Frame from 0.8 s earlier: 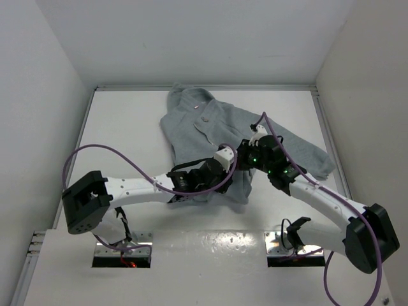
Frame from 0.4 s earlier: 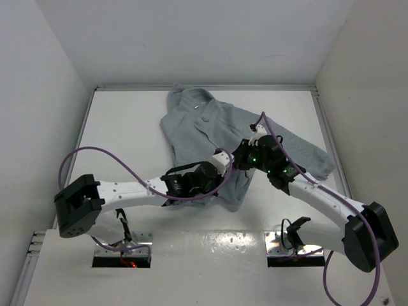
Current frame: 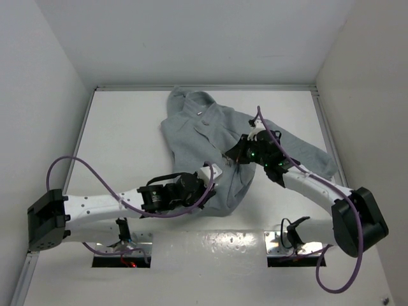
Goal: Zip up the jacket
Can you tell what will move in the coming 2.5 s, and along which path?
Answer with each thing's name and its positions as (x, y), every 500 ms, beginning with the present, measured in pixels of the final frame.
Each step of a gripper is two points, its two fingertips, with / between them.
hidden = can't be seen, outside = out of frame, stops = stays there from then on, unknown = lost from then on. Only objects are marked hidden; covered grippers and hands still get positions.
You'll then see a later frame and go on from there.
grey zip-up jacket: (228, 149) (225, 150) (226, 148) (231, 155) stops
robot's left gripper: (215, 192)/(216, 192) (204, 196)/(204, 196) (187, 175)/(187, 176) (155, 164)/(155, 164) (144, 141)/(162, 158) (143, 97)/(167, 102)
robot's right gripper: (227, 152)/(228, 152) (233, 133)/(234, 133) (242, 102)/(242, 102) (257, 89)/(257, 89) (261, 78)/(282, 77) (292, 100)/(316, 95)

